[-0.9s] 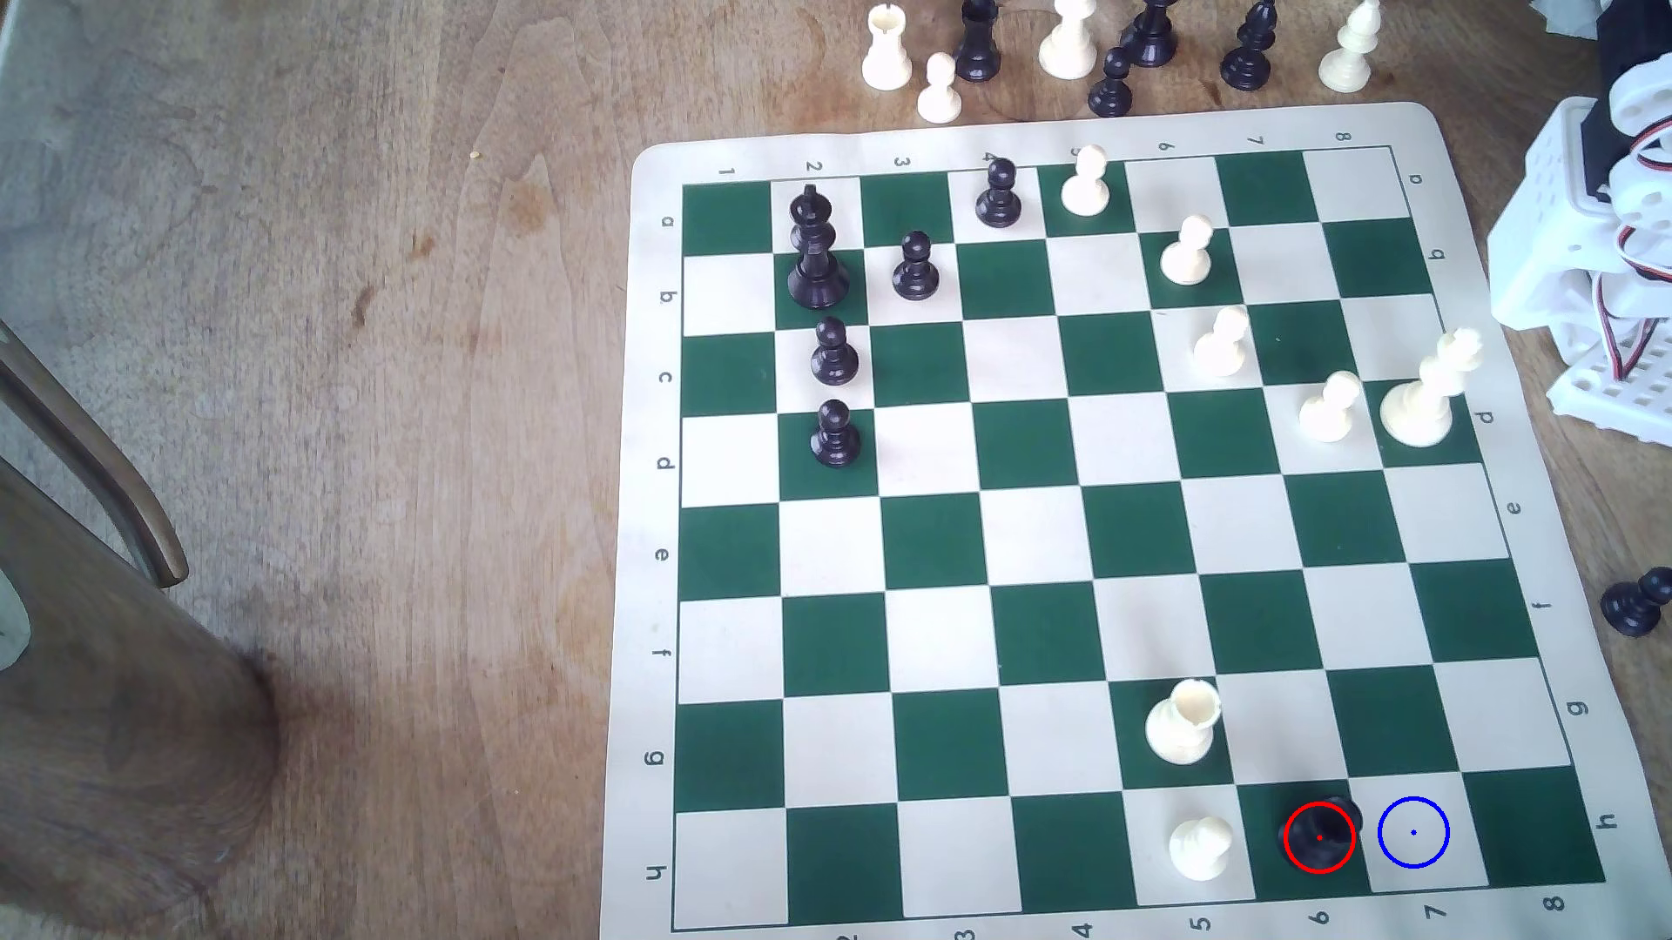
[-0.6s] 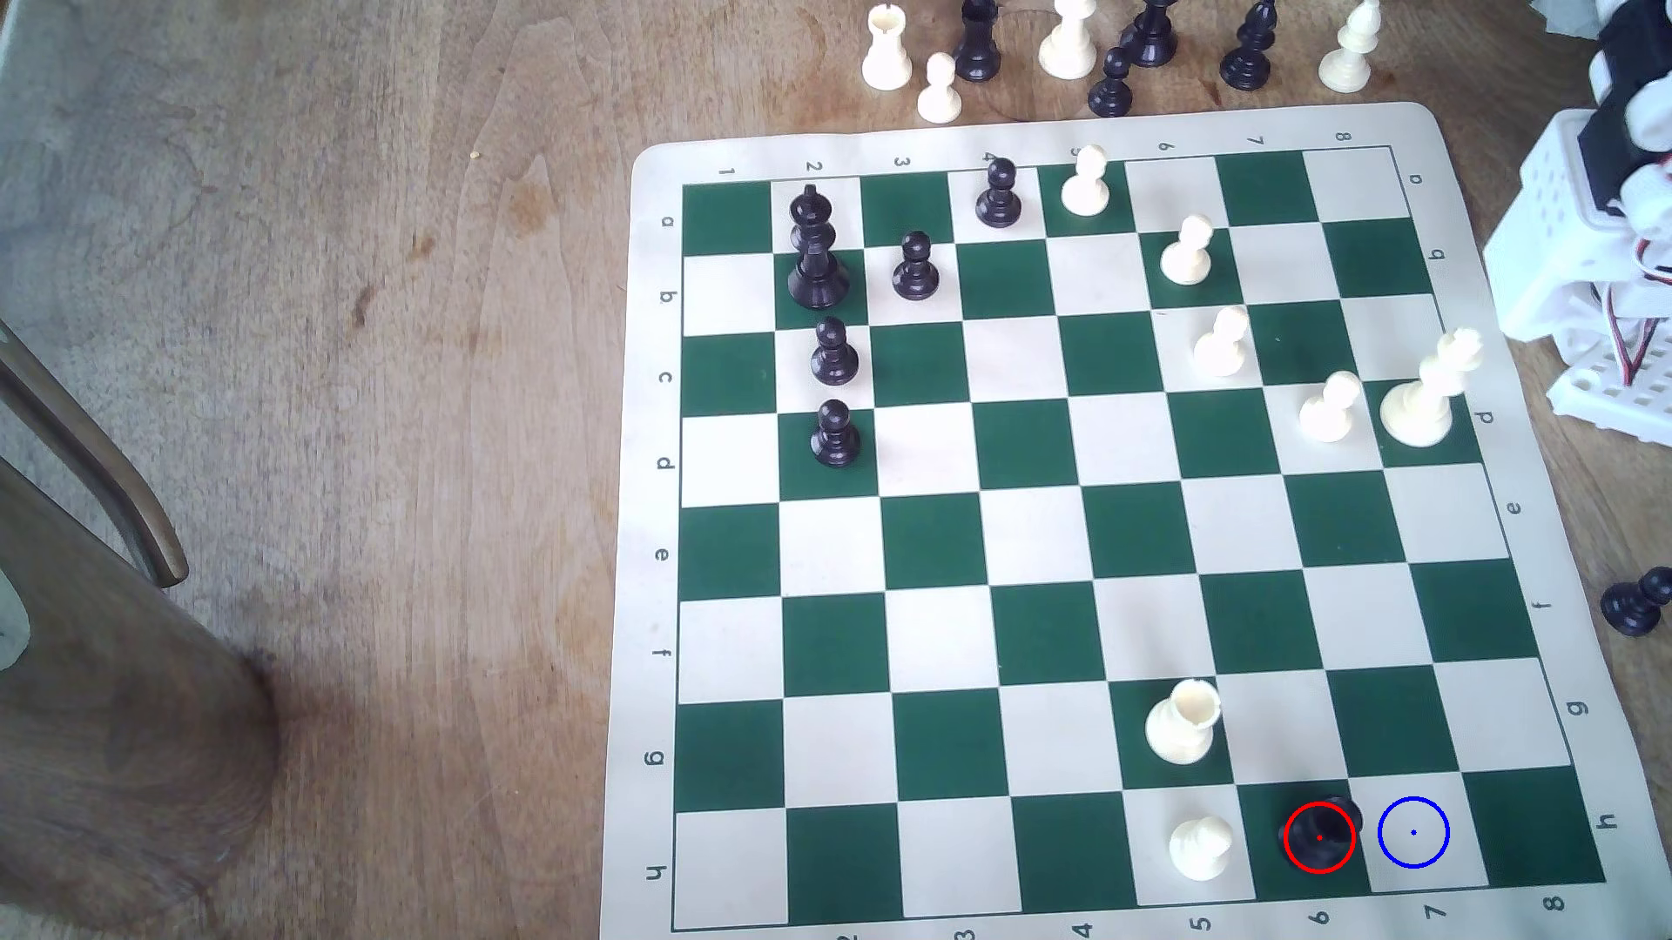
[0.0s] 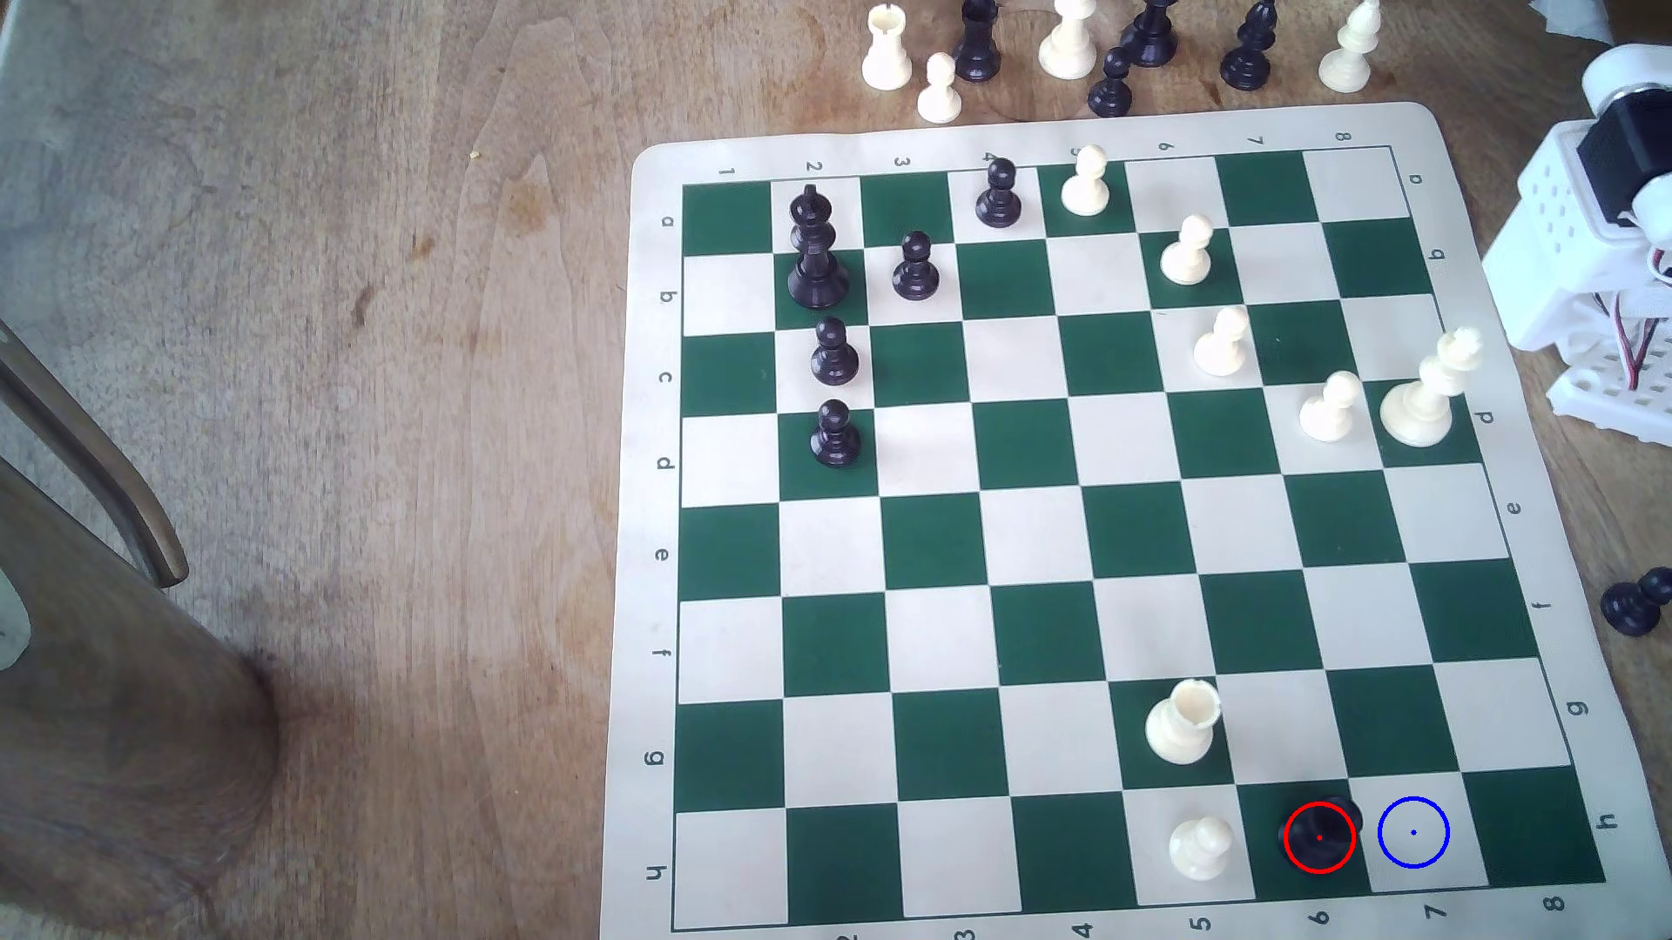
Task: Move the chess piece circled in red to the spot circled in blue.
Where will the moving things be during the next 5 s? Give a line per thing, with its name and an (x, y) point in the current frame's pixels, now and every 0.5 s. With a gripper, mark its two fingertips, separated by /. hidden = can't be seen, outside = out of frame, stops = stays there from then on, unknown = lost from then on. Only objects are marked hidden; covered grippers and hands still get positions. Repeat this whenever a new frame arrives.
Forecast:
black chess pawn: (1325, 833) (1325, 833) (1325, 833) (1325, 833) (1325, 833) (1325, 833) (1325, 833) (1325, 833) (1323, 823) (1327, 794) (1380, 735)
gripper: outside (1414, 33)/(1414, 33) (1441, 403)/(1441, 403) (1371, 646)/(1357, 607) (1371, 738)/(1332, 650) (1352, 787)/(1318, 713) (1349, 803)/(1319, 739) (1339, 820)/(1313, 764) (1336, 823)/(1323, 794) (1350, 819)/(1341, 800) (1405, 761)/(1394, 742)

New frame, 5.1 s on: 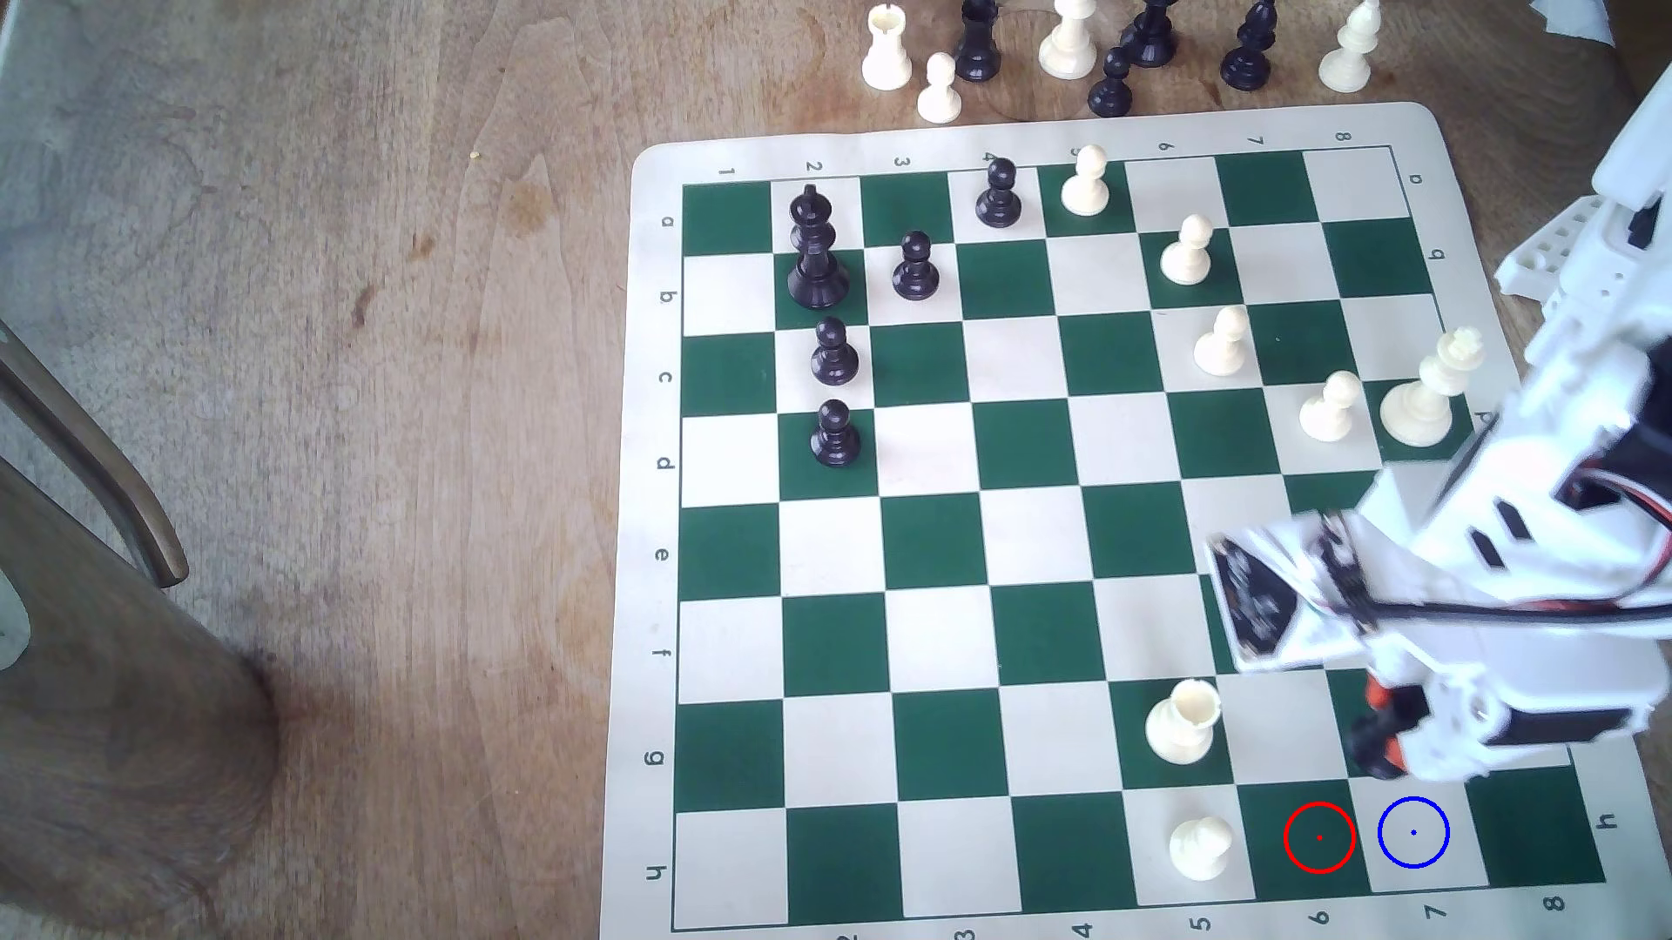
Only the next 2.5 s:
black chess pawn: (1392, 723) (1429, 809) (1416, 825) stops
gripper: (1409, 756)/(1398, 737) (1466, 813)/(1453, 794) (1449, 826)/(1437, 807) (1446, 831)/(1434, 812) (1436, 824)/(1378, 729) (1296, 727)/(1250, 614)

